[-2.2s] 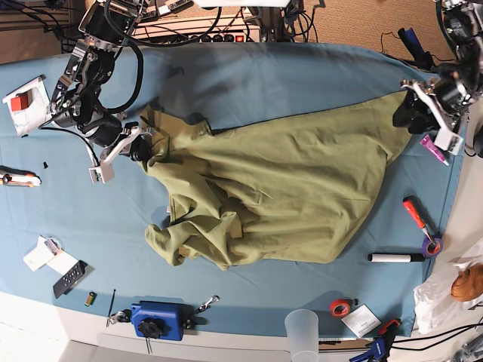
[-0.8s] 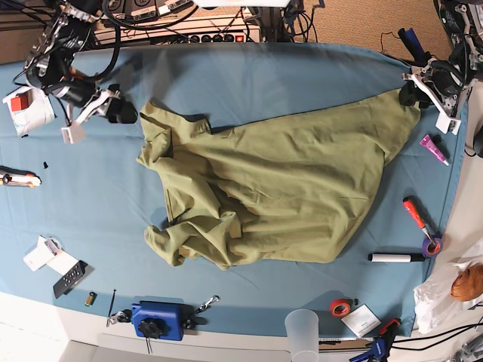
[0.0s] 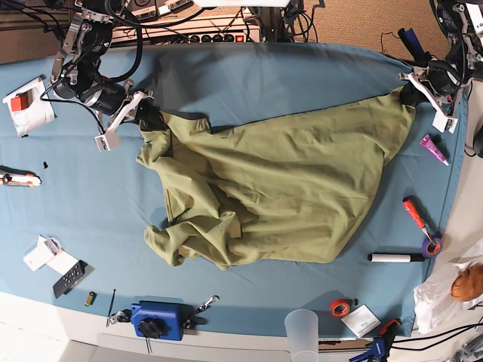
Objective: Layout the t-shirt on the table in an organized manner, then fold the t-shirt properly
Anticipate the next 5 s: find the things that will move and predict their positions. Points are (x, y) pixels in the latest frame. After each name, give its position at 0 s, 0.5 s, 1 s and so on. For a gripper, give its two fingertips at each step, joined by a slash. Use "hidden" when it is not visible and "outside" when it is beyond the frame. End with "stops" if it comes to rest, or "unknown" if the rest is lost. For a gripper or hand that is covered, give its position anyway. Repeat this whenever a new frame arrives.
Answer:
olive green t-shirt: (278, 185) (270, 179) (257, 161) (249, 151) (246, 148) stops
robot's left gripper: (405, 103)/(404, 103) (408, 103)/(407, 103) (414, 99)/(412, 99) (412, 98)/(411, 98) (414, 97)/(412, 97) (418, 97)/(405, 94) (425, 114)/(413, 111) (440, 175)/(427, 173) (369, 193)/(356, 186) (346, 195)/(335, 190) (325, 187)/(324, 187)
robot's right gripper: (161, 115)/(160, 115) (150, 106)/(149, 106) (138, 80)/(137, 80) (119, 73)/(118, 73) (116, 70)/(114, 70) (126, 68)/(116, 70) (70, 106)/(61, 107) (109, 167)/(97, 169) (142, 173)/(130, 177) stops

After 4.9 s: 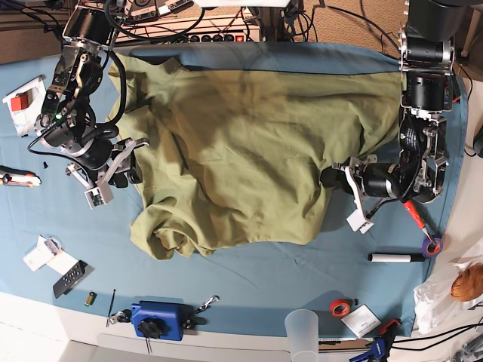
olive green t-shirt: (244, 148) (244, 149) (244, 150) (238, 148) (230, 144) (219, 139) (213, 136) stops
robot's left gripper: (324, 186)/(323, 186) (337, 213)/(325, 208) (327, 204)/(314, 198) (299, 206)/(297, 205) (274, 131)/(273, 130) (250, 123)/(243, 110) (278, 171)/(266, 160) (264, 166)/(253, 157) (276, 169)/(264, 159) (259, 155)/(258, 154) (260, 179)/(259, 178)

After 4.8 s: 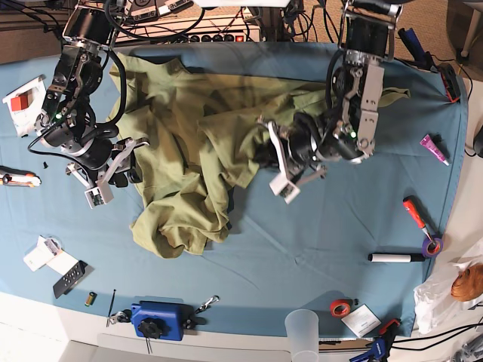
olive green t-shirt: (213, 137) (217, 142) (216, 142) (231, 156) (253, 171) stops
robot's left gripper: (258, 168)/(257, 167) (263, 181)/(262, 180) (257, 180)/(256, 179) (283, 204)/(282, 203) (297, 214)/(295, 213) (299, 236)/(286, 227) (299, 229)/(298, 229) (301, 230)/(288, 220) (302, 223)/(288, 213) (294, 218)/(292, 216) (298, 238)/(296, 237)
robot's right gripper: (142, 171)/(130, 175) (142, 171)/(129, 175) (142, 171)/(130, 175) (142, 171)/(130, 175) (153, 171)/(142, 176) (199, 143)/(189, 151) (201, 141)/(190, 149) (191, 139)/(181, 147) (189, 135)/(178, 143) stops

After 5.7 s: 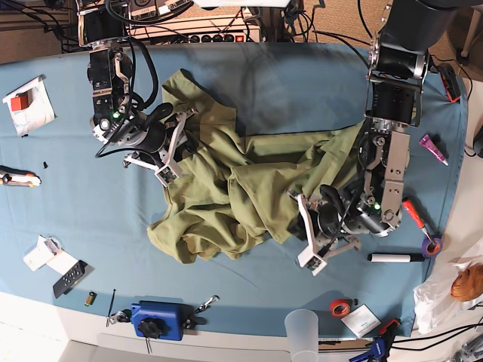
olive green t-shirt: (257, 174) (257, 174) (257, 174) (262, 177) (266, 179) (271, 178) (272, 175) (269, 171) stops
robot's left gripper: (300, 241)/(292, 235) (301, 232)/(292, 226) (297, 230)/(296, 229) (304, 248)/(303, 248) (346, 275)/(345, 274) (376, 282)/(374, 282) (386, 292)/(385, 292) (400, 288)/(384, 287) (391, 253)/(376, 248) (431, 184)/(416, 182) (432, 155)/(418, 154)
robot's right gripper: (187, 135)/(177, 142) (187, 135)/(177, 142) (187, 135)/(177, 142) (187, 135)/(177, 142) (186, 127)/(175, 134) (178, 108)/(167, 117) (177, 86)/(166, 95) (175, 93)/(165, 103) (142, 141)/(130, 148) stops

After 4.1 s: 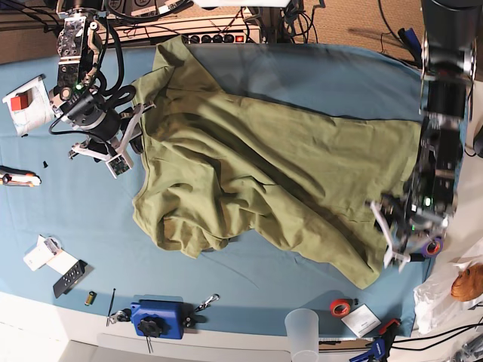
olive green t-shirt: (269, 170) (269, 170) (269, 170) (269, 170) (270, 170) (273, 166) (277, 161) (280, 156) (280, 156) (278, 157) (273, 158)
orange screwdriver: hidden hidden (418, 219) (418, 219) (418, 219) (423, 216) (432, 213) (439, 210) stops
robot's left gripper: (396, 240)/(380, 234) (437, 178)/(421, 177) (432, 155)/(418, 154) (422, 153)/(408, 150) (421, 139)/(407, 137) (422, 128)/(421, 127) (438, 105)/(437, 105) (441, 106)/(431, 107) (442, 108)/(432, 108) stops
robot's right gripper: (139, 141)/(127, 149) (139, 140)/(127, 148) (139, 139)/(126, 147) (138, 139)/(126, 147) (138, 139)/(126, 146) (119, 159)/(106, 164) (121, 166)/(108, 169) (120, 184)/(100, 187) (132, 219)/(115, 221) (146, 214)/(142, 215) (114, 224)/(113, 224)

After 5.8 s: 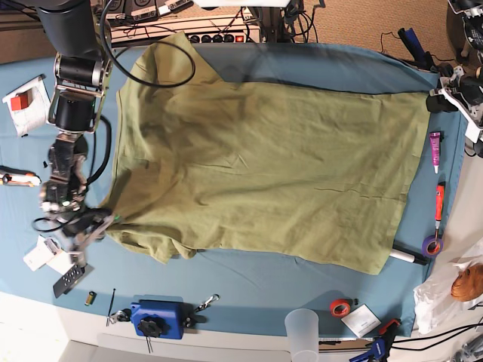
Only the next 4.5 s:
robot's left gripper: (442, 113)/(432, 114) (442, 114)/(432, 114) (442, 113)/(432, 113) (442, 113)/(432, 113) (442, 113)/(432, 113) (442, 114)/(432, 114) (441, 115)/(431, 115) (441, 115)/(431, 115) (436, 110)/(432, 110) (433, 100)/(433, 100)
robot's right gripper: (103, 229)/(91, 229) (89, 204)/(79, 203) (96, 118)/(87, 119) (133, 72)/(126, 71) (148, 67)/(141, 67) (159, 61)/(152, 62) (138, 65)/(133, 65) (163, 56)/(156, 56) (150, 64)/(149, 64) (136, 75)/(135, 76)

